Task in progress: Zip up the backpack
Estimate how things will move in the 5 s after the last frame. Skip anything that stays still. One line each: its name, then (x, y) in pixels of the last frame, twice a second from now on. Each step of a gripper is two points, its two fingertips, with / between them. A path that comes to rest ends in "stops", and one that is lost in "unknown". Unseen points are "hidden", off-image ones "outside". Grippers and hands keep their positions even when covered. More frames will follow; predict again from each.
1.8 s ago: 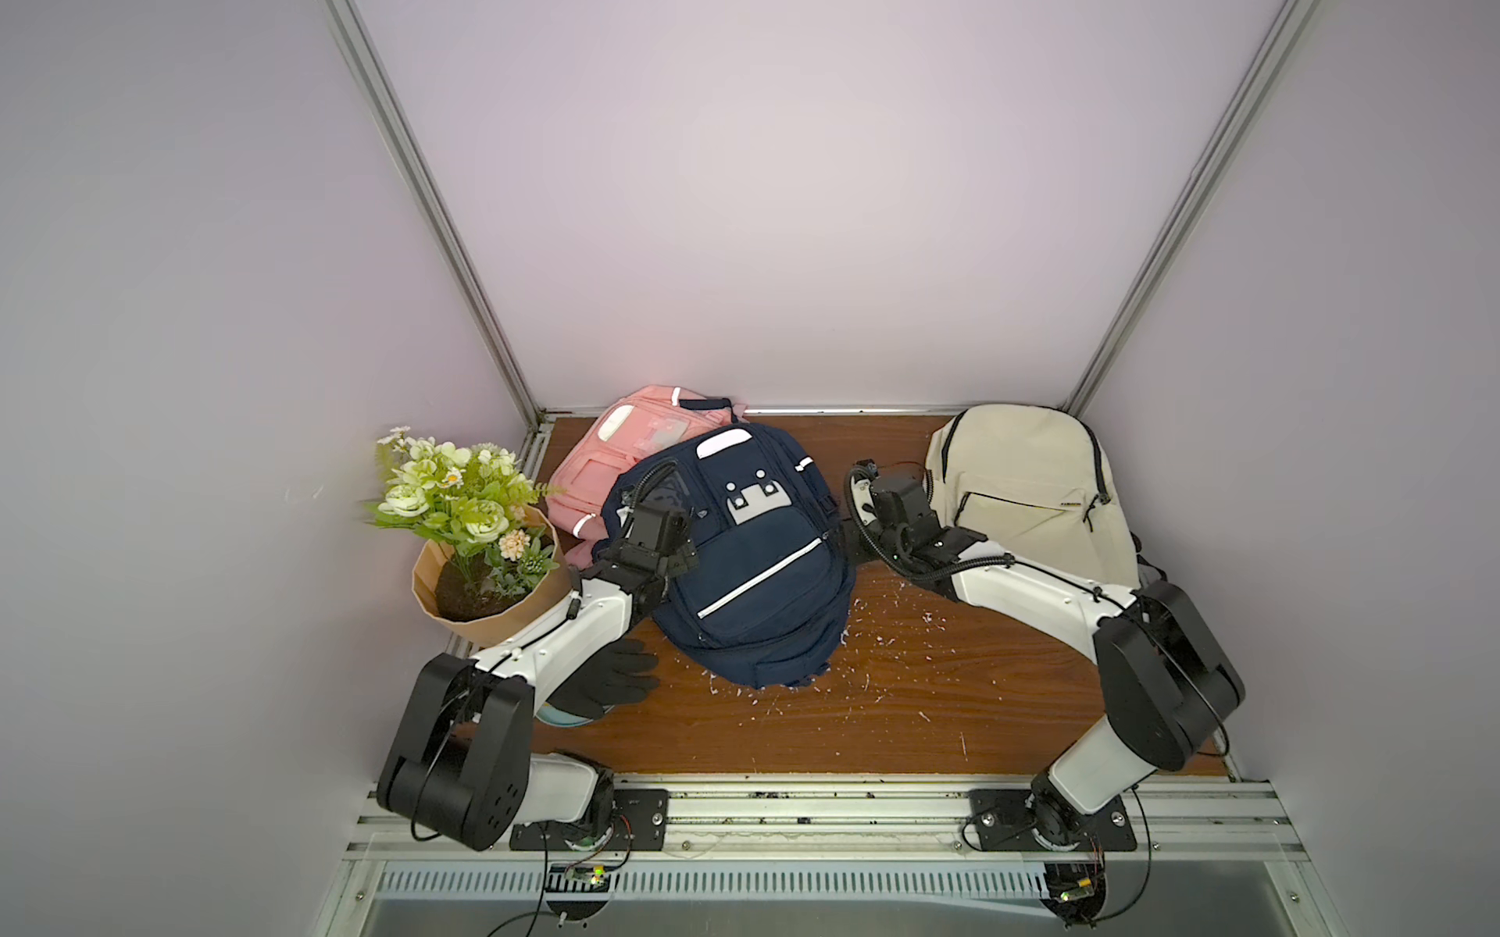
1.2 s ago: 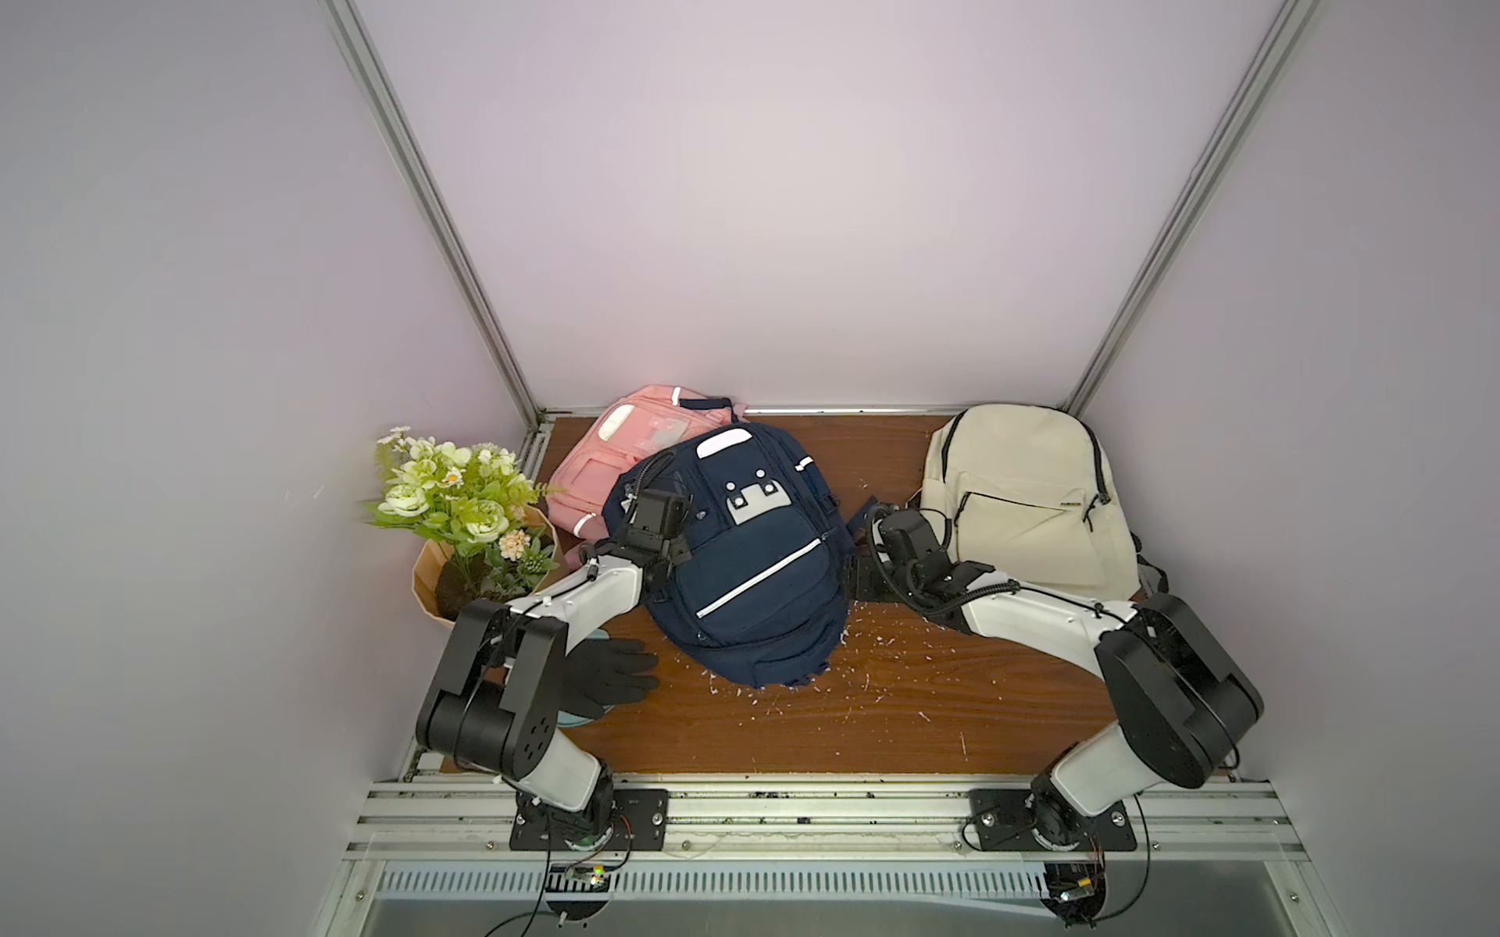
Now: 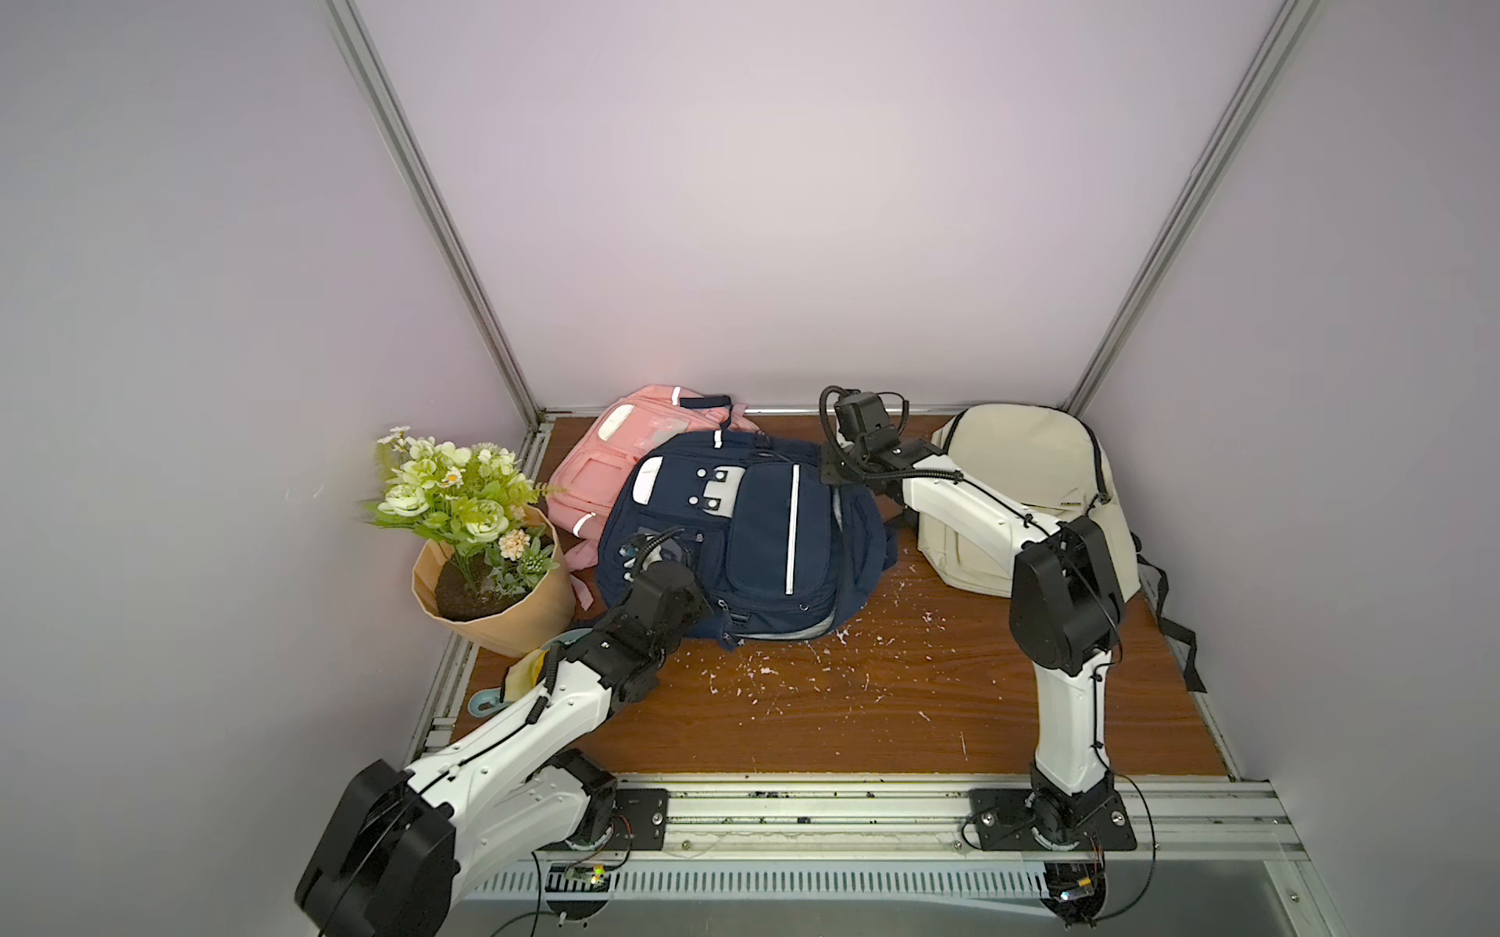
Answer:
left gripper: (708, 607)/(698, 616) (711, 604)/(701, 614) (712, 604)/(703, 614) (712, 604)/(703, 614) (712, 604)/(703, 614) (712, 604)/(703, 614) (716, 602)/(706, 612) (721, 578)/(711, 588) (721, 564)/(712, 576) (719, 574)/(710, 586) (717, 584)/(708, 596)
right gripper: (823, 466)/(830, 480) (818, 531)/(824, 550) (768, 641)/(777, 660) (739, 636)/(750, 657) (724, 628)/(732, 647) (724, 628)/(729, 642) (734, 629)/(738, 643) (765, 630)/(769, 644) (775, 633)/(780, 647) (765, 638)/(769, 652) (754, 643)/(758, 658)

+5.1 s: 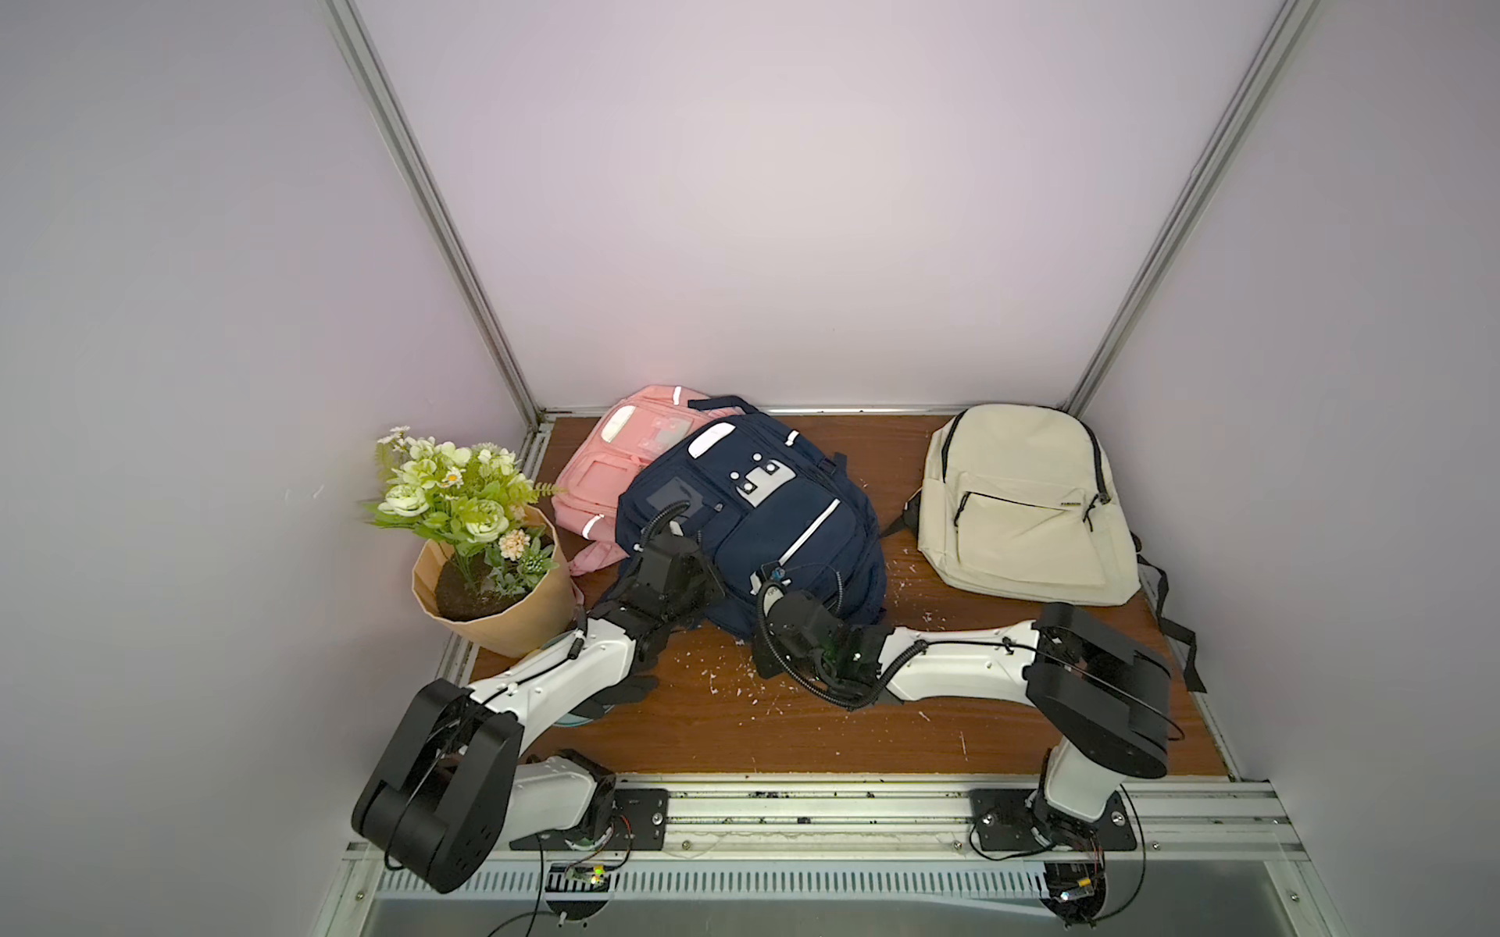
left gripper: (717, 586)/(708, 597) (715, 543)/(705, 555) (698, 560)/(689, 572) (696, 588)/(687, 600) (707, 588)/(697, 600) (714, 568)/(705, 580) (715, 542)/(706, 553) (703, 543)/(693, 555) (701, 562)/(691, 574) stops
right gripper: (752, 644)/(757, 658) (773, 635)/(778, 649) (762, 642)/(766, 656) (751, 644)/(755, 658) (762, 644)/(767, 658) (778, 629)/(783, 643) (772, 611)/(777, 625) (717, 612)/(724, 626) (718, 614)/(725, 628) (743, 618)/(749, 632) (763, 621)/(767, 635)

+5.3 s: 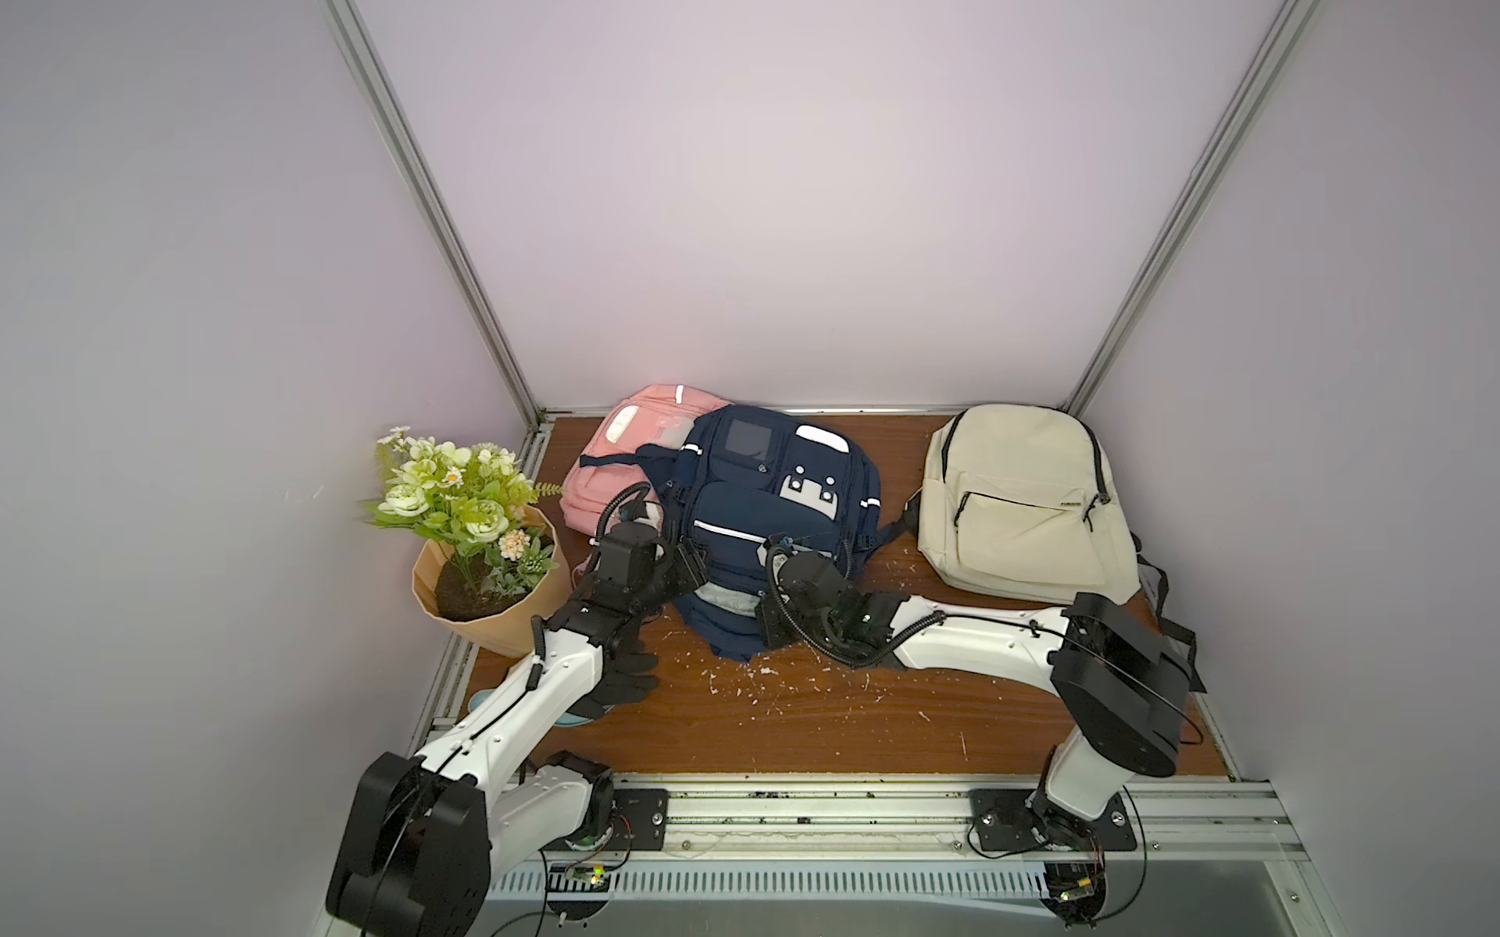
left gripper: (696, 567)/(687, 579) (696, 586)/(686, 595) (691, 584)/(682, 593) (683, 579)/(673, 590) (718, 575)/(709, 586) (744, 585)/(734, 597) (745, 605)/(736, 617) (745, 613)/(735, 625) (739, 610)/(729, 622) (717, 605)/(708, 617) (705, 601)/(695, 612)
right gripper: (757, 618)/(762, 632) (743, 621)/(747, 635) (772, 622)/(776, 636) (785, 618)/(790, 632) (772, 623)/(777, 637) (763, 629)/(768, 643) (768, 630)/(772, 644) (771, 630)/(776, 644) (774, 630)/(778, 644) (787, 627)/(792, 641) (799, 615)/(805, 629)

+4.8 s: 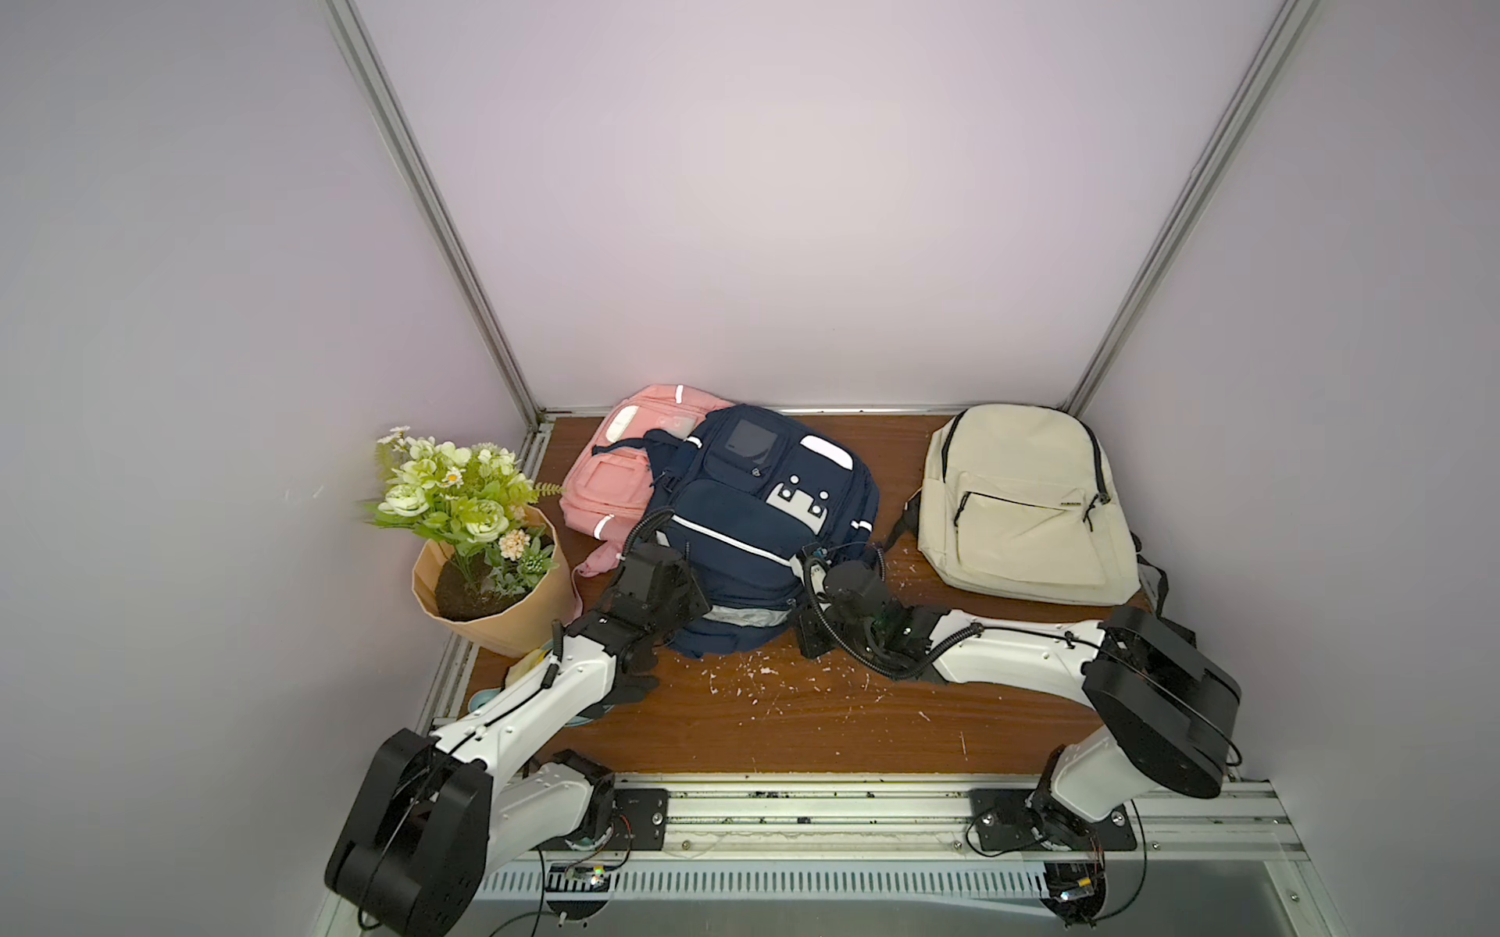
navy blue backpack: (752, 525) (742, 523) (738, 522) (738, 521) (738, 520) (738, 522) (738, 527) (738, 527) (745, 524) (790, 508) (815, 516)
left gripper: (705, 602)/(696, 614) (704, 599)/(694, 610) (703, 597)/(694, 609) (703, 597)/(694, 609) (703, 597)/(694, 609) (700, 600)/(691, 612) (694, 607)/(684, 618) (693, 607)/(684, 618) (693, 599)/(684, 611) (708, 552)/(698, 564) (725, 504)/(715, 518)
right gripper: (795, 625)/(799, 640) (806, 599)/(813, 613) (819, 568)/(826, 582) (827, 549)/(834, 563) (830, 540)/(837, 554) (848, 528)/(855, 543) (876, 503)/(880, 519) (851, 498)/(856, 513) (859, 507)/(863, 521) (909, 531)/(913, 545) (900, 587)/(905, 602)

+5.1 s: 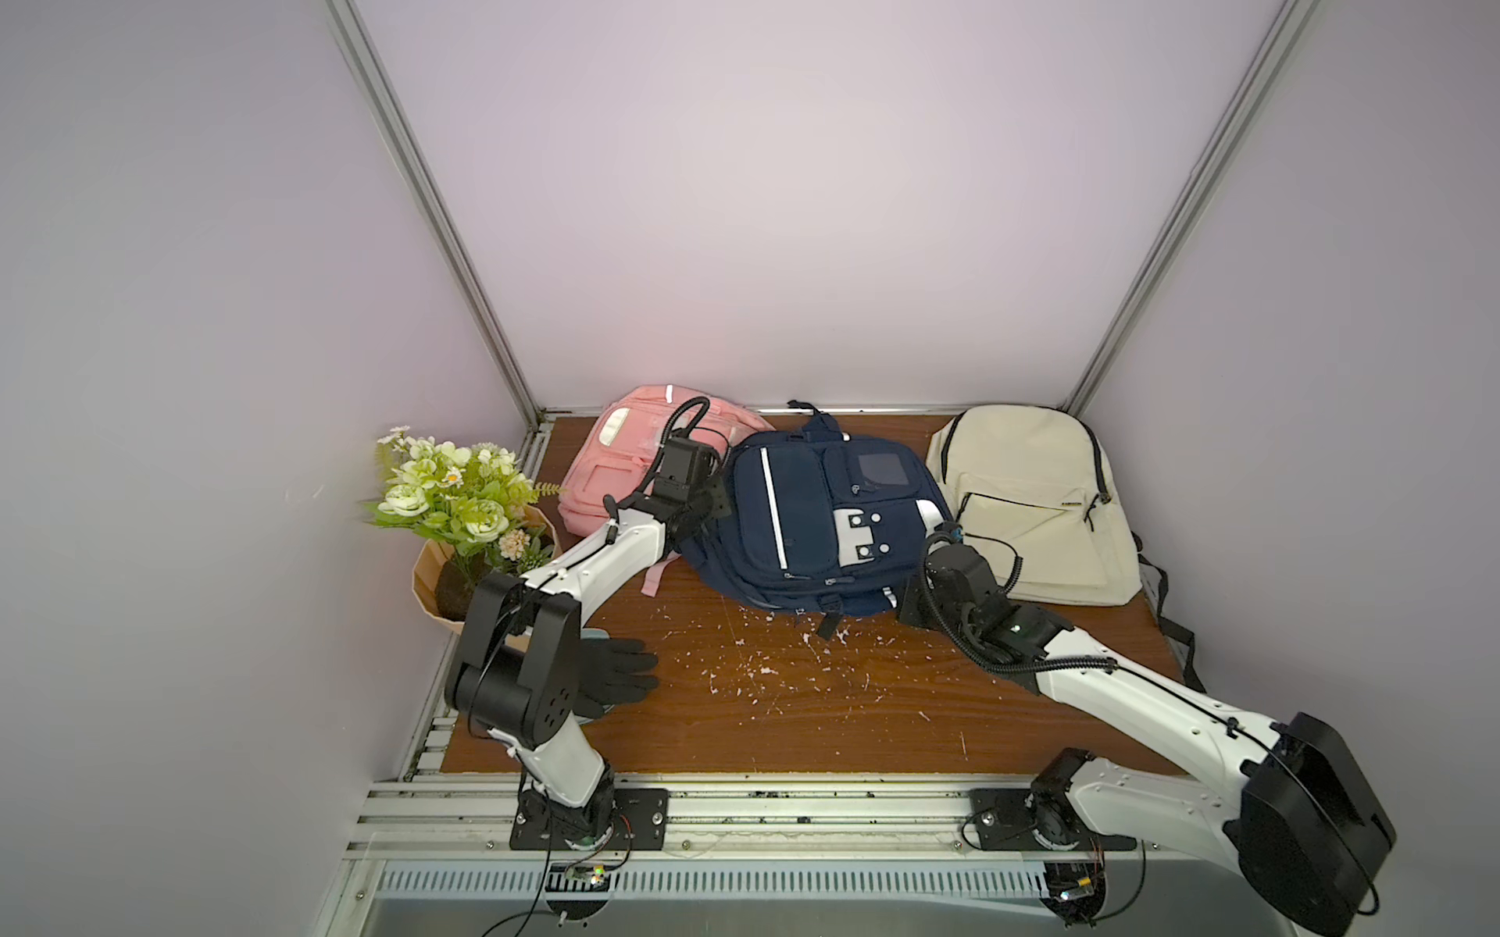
left gripper: (727, 499)/(717, 513) (709, 563)/(700, 575) (712, 576)/(703, 588) (712, 573)/(705, 586) (732, 580)/(734, 593) (762, 590)/(775, 602) (769, 590)/(780, 601) (769, 590)/(780, 600) (767, 592)/(779, 601) (771, 597)/(782, 606) (776, 601)/(787, 610)
right gripper: (898, 595)/(902, 609) (851, 604)/(858, 618) (826, 627)/(835, 646) (812, 625)/(821, 640) (806, 609)/(815, 623) (811, 588)/(820, 602) stops

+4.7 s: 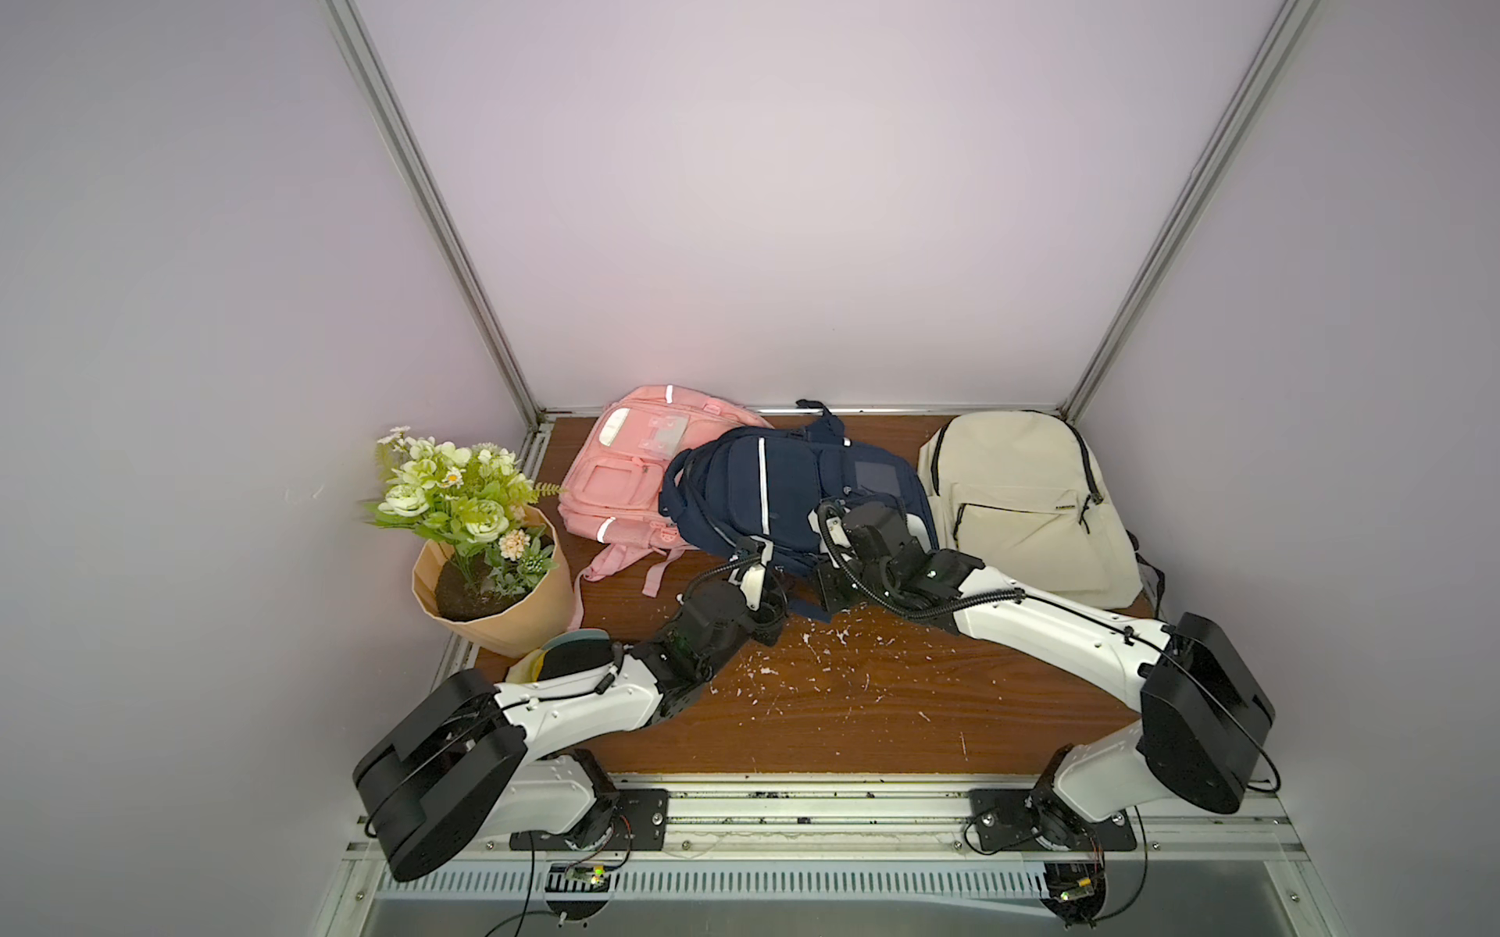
left gripper: (773, 600)/(785, 609) (778, 601)/(789, 611) (783, 603)/(793, 612) (787, 604)/(797, 614) (787, 606)/(797, 615) (778, 612)/(795, 623) (762, 615)/(788, 628) (748, 614)/(778, 628) (762, 628)/(783, 642) (778, 637)/(802, 651) (771, 640)/(791, 652)
right gripper: (818, 583)/(827, 597) (819, 583)/(828, 597) (820, 583)/(829, 597) (820, 583)/(830, 597) (822, 583)/(831, 597) (825, 592)/(835, 606) (831, 594)/(840, 608) (837, 588)/(846, 602) (844, 555)/(853, 569) (841, 607)/(851, 623) (819, 618)/(828, 633)

